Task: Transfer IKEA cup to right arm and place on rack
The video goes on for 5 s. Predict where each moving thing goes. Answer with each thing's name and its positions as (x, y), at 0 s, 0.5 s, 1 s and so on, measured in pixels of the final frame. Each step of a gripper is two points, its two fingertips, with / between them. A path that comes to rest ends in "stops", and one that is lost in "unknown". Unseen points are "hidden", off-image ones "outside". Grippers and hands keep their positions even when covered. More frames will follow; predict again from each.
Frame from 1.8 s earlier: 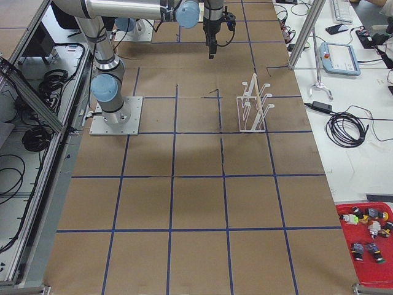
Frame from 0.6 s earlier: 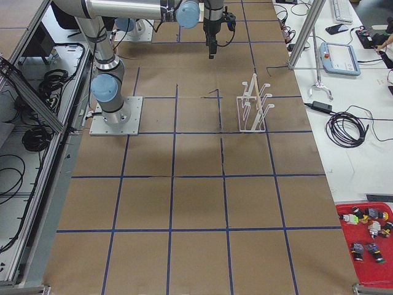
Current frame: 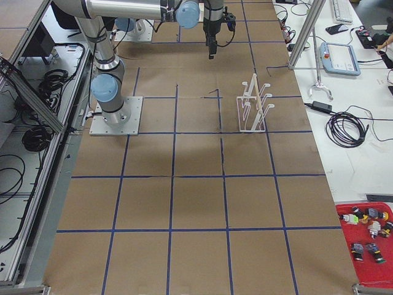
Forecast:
robot's left gripper: outside outside outside outside (206, 2)/(206, 8) (206, 9)/(206, 16) (206, 10)/(206, 16) (206, 11)/(206, 13) (208, 7)/(208, 7) outside outside
robot's right gripper: (208, 47)/(211, 59) (208, 46)/(211, 58) (209, 46)/(211, 58) (209, 47)/(212, 59) (210, 48)/(212, 60) (210, 49)/(212, 61) (210, 49)/(212, 61) (214, 48)/(214, 61) (223, 44)/(220, 58) (228, 38)/(221, 54) (226, 35)/(218, 50)

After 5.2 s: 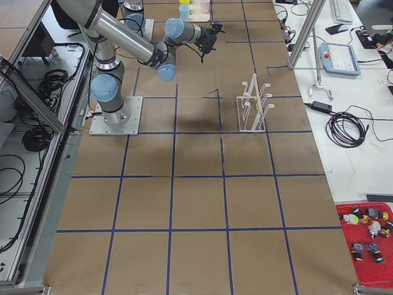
white cup: hidden hidden (251, 2) (245, 8) (238, 17) (237, 20) (236, 22) (235, 25) stops
robot's left gripper: outside outside outside (240, 10)/(240, 10) (232, 16)/(232, 16) (228, 20)/(228, 20) stops
robot's right gripper: (225, 33)/(216, 48) (224, 34)/(216, 49) (224, 37)/(215, 51) (226, 35)/(218, 49) (233, 29)/(223, 42) (238, 19)/(229, 34) (238, 19)/(230, 33) (240, 17)/(231, 32) (240, 19)/(232, 33) (240, 21)/(234, 31) (240, 20)/(234, 31)

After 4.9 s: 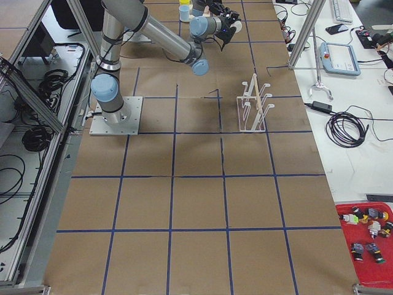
white cup: (235, 26) (236, 25) (240, 28) (251, 38) (260, 49) (270, 62) (277, 73) (275, 78) (270, 85) (265, 92) (265, 92)
robot's left gripper: (229, 19)/(227, 19) (234, 18)/(223, 16) (237, 8)/(226, 6) (248, 2)/(239, 1) (263, 3)/(260, 3) (249, 6)/(251, 10) outside/(228, 3) outside outside outside outside
robot's right gripper: (240, 20)/(234, 31) (240, 20)/(234, 31) (245, 21)/(239, 32) (255, 32)/(252, 45) (262, 45)/(264, 57) (273, 57)/(278, 67) (280, 68)/(285, 78) (276, 72)/(282, 82) (273, 74)/(278, 84) (271, 72)/(277, 85) (270, 72)/(276, 85)

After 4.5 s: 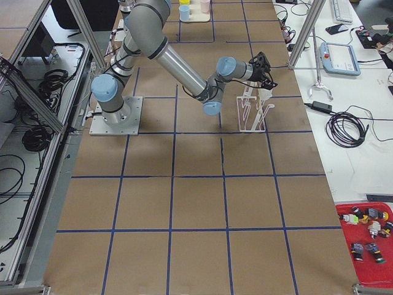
robot's left gripper: outside outside outside (186, 2)/(185, 8) (185, 10)/(185, 17) (185, 12)/(184, 17) (186, 12)/(186, 12) (188, 6)/(188, 6) outside outside outside
robot's right gripper: (271, 72)/(277, 85) (270, 72)/(276, 85) (270, 67)/(276, 81) (266, 49)/(273, 63) (261, 28)/(262, 46) (253, 18)/(249, 36) (248, 18)/(242, 35) (248, 19)/(241, 36) (248, 19)/(242, 36) (247, 19)/(240, 35) (246, 18)/(239, 34)

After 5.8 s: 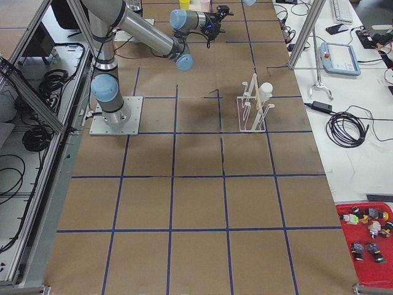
light blue cup: (249, 0) (242, 8) (235, 16) (233, 19) stops
robot's left gripper: outside (235, 11)/(235, 11) (228, 17)/(227, 17) stops
robot's right gripper: (233, 16)/(225, 31) (233, 18)/(225, 33) (234, 19)/(226, 34) (238, 20)/(230, 35) (239, 19)/(231, 34) (239, 18)/(231, 32) (239, 15)/(231, 30) (238, 15)/(230, 30) (238, 15)/(230, 29) (239, 13)/(232, 27) (239, 14)/(233, 25)

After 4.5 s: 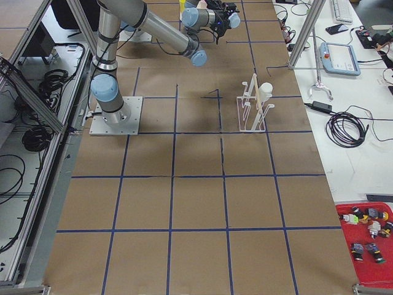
light blue cup: (233, 20) (233, 20) (234, 20) (234, 20) (238, 23) (250, 33) (261, 47) (272, 68) (276, 82) (277, 92) (277, 101)
robot's left gripper: (226, 17)/(226, 17) (226, 16)/(226, 16) (228, 16)/(225, 16) (231, 13)/(223, 13) (234, 4)/(222, 3) outside (249, 5)/(244, 6) (240, 9)/(240, 14) outside/(218, 5) outside outside
robot's right gripper: (239, 13)/(232, 27) (239, 14)/(234, 25) (239, 14)/(233, 25) (239, 14)/(233, 25) (243, 16)/(238, 28) (256, 27)/(253, 41) (264, 40)/(266, 53) (276, 64)/(280, 74) (281, 83)/(285, 94) (282, 93)/(285, 104) (280, 96)/(284, 107)

